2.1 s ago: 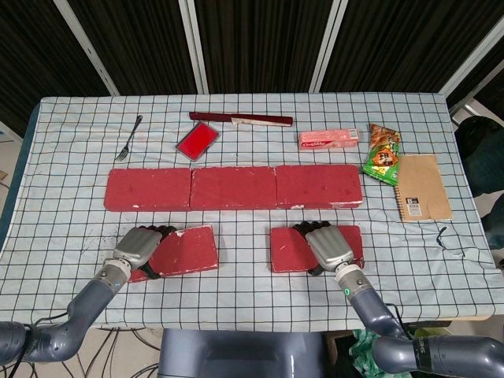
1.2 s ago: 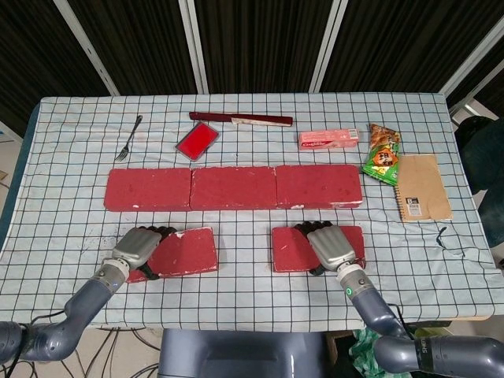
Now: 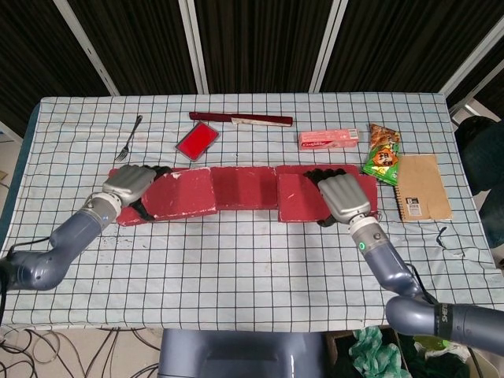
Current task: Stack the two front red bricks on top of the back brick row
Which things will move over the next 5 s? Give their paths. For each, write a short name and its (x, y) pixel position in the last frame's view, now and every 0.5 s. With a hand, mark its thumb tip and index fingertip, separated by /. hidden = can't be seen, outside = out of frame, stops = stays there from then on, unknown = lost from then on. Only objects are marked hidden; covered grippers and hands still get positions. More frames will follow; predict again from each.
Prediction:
red brick with chipped edges: (165, 196) (174, 174) (183, 173) (191, 178) stops
red brick: (328, 198) (318, 183) (301, 176) (286, 173) (287, 173) (290, 176) (292, 178) stops
left robot hand: (153, 219)/(171, 171) (163, 194)/(179, 149) (171, 193)/(189, 149) (178, 196)/(197, 154) stops
right robot hand: (318, 222)/(305, 175) (308, 204)/(294, 159) (292, 196)/(276, 153) (278, 193)/(262, 150) (278, 193)/(263, 150) (281, 195)/(266, 153) (283, 197)/(268, 155) (284, 198)/(269, 155) (285, 198)/(271, 156) (286, 198)/(271, 155) (287, 198)/(271, 151)

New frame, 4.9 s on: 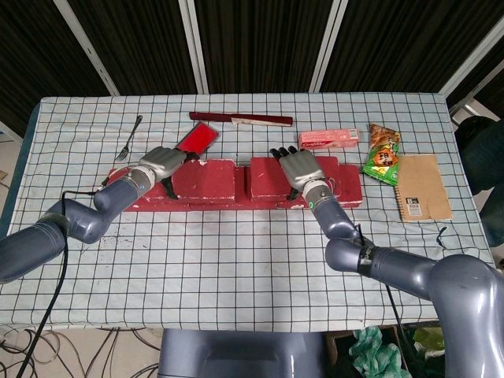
red brick with chipped edges: (191, 182) (191, 180) (196, 180) (200, 180) (201, 180) (203, 181) (203, 181) stops
left robot hand: (177, 198)/(198, 158) (178, 196)/(198, 155) (183, 197)/(203, 156) (187, 197)/(207, 157) (189, 197)/(208, 157) (190, 197)/(210, 157) (191, 198)/(211, 158) (192, 198)/(212, 158) (194, 199)/(213, 159) (196, 199)/(215, 158) (188, 193)/(206, 150)
right robot hand: (287, 198)/(271, 151) (287, 198)/(271, 151) (290, 197)/(274, 148) (292, 196)/(277, 146) (294, 195)/(278, 146) (295, 194)/(280, 145) (296, 194)/(282, 144) (298, 194)/(284, 144) (298, 194)/(284, 144) (300, 193)/(286, 143) (302, 191)/(290, 140)

